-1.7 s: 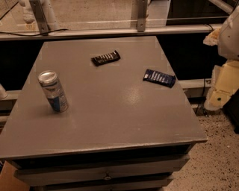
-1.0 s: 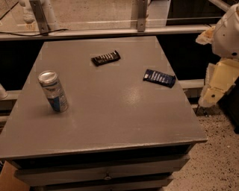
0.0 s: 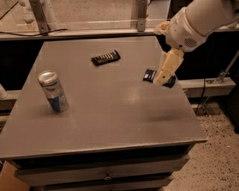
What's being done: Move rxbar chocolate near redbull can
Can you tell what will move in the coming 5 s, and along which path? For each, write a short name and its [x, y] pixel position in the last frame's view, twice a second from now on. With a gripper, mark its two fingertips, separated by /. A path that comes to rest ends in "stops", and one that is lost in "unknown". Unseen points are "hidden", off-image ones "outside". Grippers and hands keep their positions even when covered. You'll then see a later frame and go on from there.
black chocolate rxbar: [106, 59] [106, 59] [106, 59] [106, 59] [106, 59] [106, 59] [106, 59] [106, 59] [107, 62] [109, 64] [114, 68]
robot gripper: [155, 31]/[157, 83] [153, 31]/[150, 80] [145, 33]/[139, 76] [133, 37]/[126, 70] [122, 41]/[113, 65] [114, 44]/[107, 66] [109, 48]/[104, 66] [107, 52]/[104, 64] [108, 55]/[107, 61] [109, 58]/[111, 60] [114, 61]/[115, 64]

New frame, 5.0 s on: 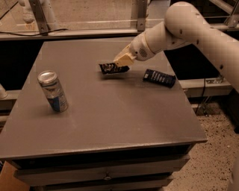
black chocolate rxbar: [114, 68] [116, 72] [108, 81] [95, 93] [84, 102] [84, 102] [83, 103] [78, 109] [76, 115] stops
silver and blue redbull can: [53, 91] [53, 91] [53, 91] [53, 91] [53, 91] [53, 91] [49, 93] [40, 97] [31, 100] stops
robot gripper: [114, 61]/[115, 64] [116, 63]/[117, 66] [108, 71]/[110, 74] [95, 83]/[97, 86] [84, 91]/[86, 95] [84, 92]/[86, 95] [82, 93]/[84, 96] [79, 93]/[79, 102] [79, 86]/[71, 117] [79, 79]/[70, 117] [89, 68]/[81, 112]

